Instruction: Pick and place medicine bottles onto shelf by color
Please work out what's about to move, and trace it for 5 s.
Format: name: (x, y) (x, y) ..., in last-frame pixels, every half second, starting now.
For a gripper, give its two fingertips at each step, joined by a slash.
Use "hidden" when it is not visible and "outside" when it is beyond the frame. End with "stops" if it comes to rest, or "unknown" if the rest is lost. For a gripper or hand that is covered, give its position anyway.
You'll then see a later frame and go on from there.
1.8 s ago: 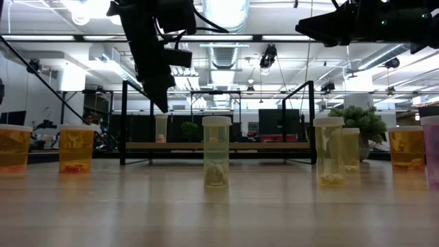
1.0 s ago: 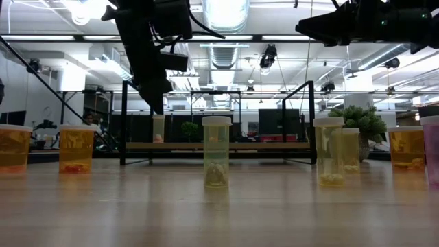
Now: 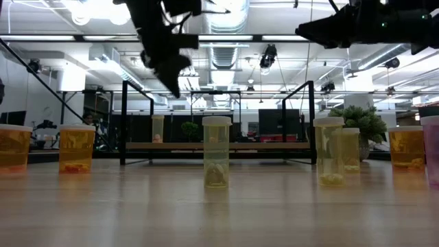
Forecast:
robot's left gripper: (178, 93)/(178, 93) (213, 55)/(213, 55) (217, 46)/(217, 46) (219, 44)/(219, 44) (221, 41)/(221, 41) (223, 38)/(223, 38) (224, 37)/(224, 37) (222, 11)/(222, 11) outside outside outside
robot's right gripper: (298, 30)/(294, 33) (298, 54)/(293, 56) (298, 54)/(293, 58) (297, 53)/(293, 58) (298, 55)/(293, 59) (298, 56)/(294, 61) (298, 56)/(294, 61) (297, 45)/(292, 53) (281, 14)/(274, 28) (259, 30)/(243, 50) (238, 107)/(219, 117)

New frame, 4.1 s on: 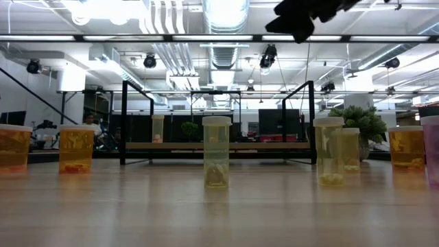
pale yellow bottle with white pills: (217, 152) (217, 152) (217, 152) (218, 150) (225, 139) (232, 127) (237, 119) (238, 124) (239, 126) (235, 124) (232, 123)
robot's right gripper: (273, 13)/(264, 29) (250, 53)/(234, 71) (227, 114)/(210, 122) (218, 123)/(208, 126) (215, 93)/(211, 96) (227, 86)/(227, 88) (234, 111)/(234, 112) (234, 115)/(235, 116) (234, 115)/(235, 117) (232, 114)/(234, 116) (226, 111)/(229, 114)

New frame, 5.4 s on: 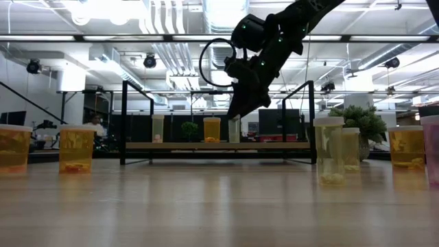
wide orange pill bottle: (76, 149) (76, 149) (76, 149) (76, 149) (76, 149) (76, 149) (79, 149) stops
robot's left gripper: outside outside outside (150, 2)/(150, 2) (81, 87)/(81, 87) (73, 113)/(81, 113) (73, 127)/(81, 130) (76, 126)/(81, 128) (94, 108)/(101, 105) (93, 117)/(105, 111) (79, 130)/(90, 129)
robot's right gripper: (228, 119)/(231, 121) (226, 117)/(231, 120) (228, 70)/(231, 77) (253, 42)/(250, 50) (265, 18)/(261, 28) (267, 21)/(261, 30) (267, 21)/(261, 30) (267, 21)/(262, 30) (269, 24)/(263, 33) stops

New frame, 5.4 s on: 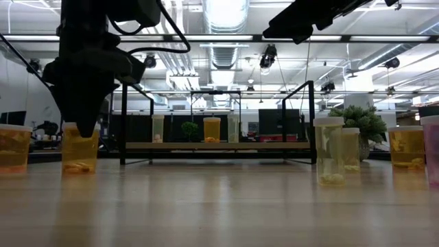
wide orange pill bottle: (80, 148) (151, 90) (186, 88) (204, 106) (209, 115) (209, 122) (210, 126) stops
robot's left gripper: (76, 132)/(83, 132) (141, 80)/(150, 70) (179, 81)/(181, 80) (208, 93)/(208, 95) (209, 103)/(209, 105) (206, 110)/(207, 111) (206, 111)/(208, 113) (209, 101)/(212, 101) (233, 33)/(234, 25) outside outside
robot's right gripper: (269, 26)/(264, 35) (270, 27)/(264, 35) (281, 11)/(274, 20) (284, 13)/(277, 21) (284, 14)/(277, 21) (284, 13)/(277, 21) (285, 15)/(277, 23) (285, 16)/(278, 24) (286, 18)/(279, 27) (289, 6)/(283, 22) (321, 25)/(322, 42)

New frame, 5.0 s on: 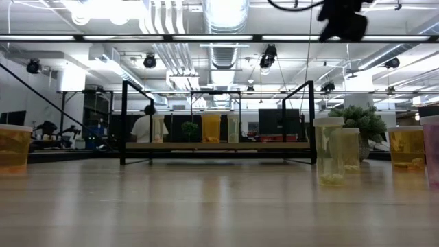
amber pill bottle: (342, 148) (342, 148) (342, 148) (342, 148) (337, 125) (330, 97) (282, 35) (232, 50) (222, 89) (224, 108) (224, 117)
robot's right gripper: (321, 25)/(322, 42) (339, 87)/(353, 92) (337, 125)/(357, 125) (337, 139)/(357, 140) (338, 137)/(350, 137) (327, 93)/(335, 97) (286, 8)/(289, 26) (221, 40)/(226, 44) (220, 83)/(223, 84) (225, 113)/(228, 115) (222, 118)/(226, 121)

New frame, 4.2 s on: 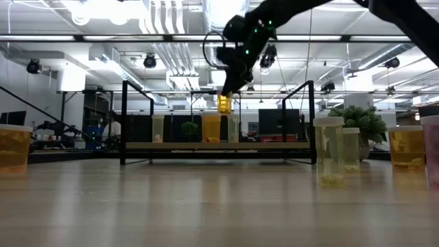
amber pill bottle: (224, 102) (224, 112) (224, 121) (224, 130) (224, 131) (224, 131) (224, 131) (224, 131) (220, 131) (218, 131) hidden
robot's right gripper: (223, 96)/(226, 97) (224, 118)/(227, 120) (222, 119)/(226, 122) (221, 124)/(225, 126) (221, 124)/(224, 127) (220, 124)/(225, 128) (227, 107)/(232, 111) (236, 123)/(237, 124) (227, 120)/(227, 120) (228, 128)/(228, 128) (219, 123)/(219, 123)

